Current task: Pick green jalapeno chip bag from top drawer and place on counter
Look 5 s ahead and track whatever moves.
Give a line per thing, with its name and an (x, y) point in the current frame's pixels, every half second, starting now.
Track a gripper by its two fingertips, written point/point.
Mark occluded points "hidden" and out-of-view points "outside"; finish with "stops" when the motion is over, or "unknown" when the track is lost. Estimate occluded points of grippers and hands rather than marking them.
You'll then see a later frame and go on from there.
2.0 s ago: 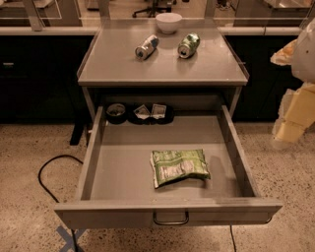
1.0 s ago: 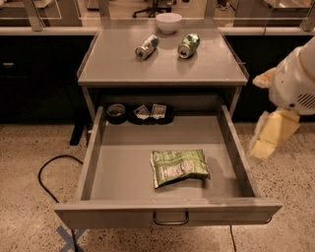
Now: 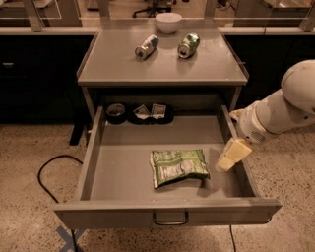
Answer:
green jalapeno chip bag: (179, 167) (179, 167) (179, 167) (179, 167) (179, 167) (179, 167) (177, 169) (173, 176) (176, 168) (172, 134) (170, 109)
robot gripper: (220, 169)/(230, 115) (216, 170)/(227, 118) (210, 172)/(220, 123) (194, 184)/(203, 136) (183, 197)/(190, 151) (180, 197)/(187, 154) (176, 190)/(185, 156) (179, 180)/(181, 163) (184, 166)/(187, 155) (180, 133)/(183, 121) (180, 109)/(182, 96)

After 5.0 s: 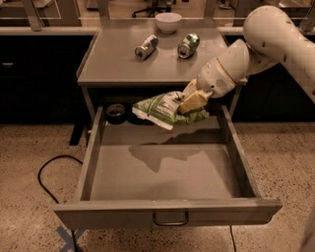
green jalapeno chip bag: (170, 109) (172, 97) (170, 93) (176, 69) (182, 45) (186, 30) (186, 34) (193, 38) (200, 43) (203, 50) (205, 58)
robot gripper: (180, 109)/(182, 96) (181, 98)/(184, 84) (180, 93)/(182, 79) (186, 70)/(189, 56) (191, 46)/(195, 33) (195, 32)/(199, 19) (194, 37)/(198, 25) (200, 41)/(204, 30) (206, 44)/(210, 35) (208, 52)/(212, 43) (211, 59)/(214, 50)

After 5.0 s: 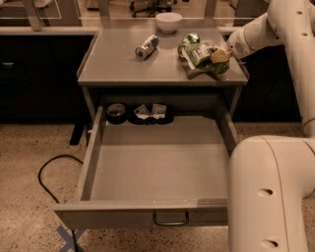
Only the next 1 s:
green jalapeno chip bag: (205, 58) (208, 63) (207, 64)
robot gripper: (211, 59)/(214, 50) (213, 64)/(216, 55) (212, 65)/(216, 56)

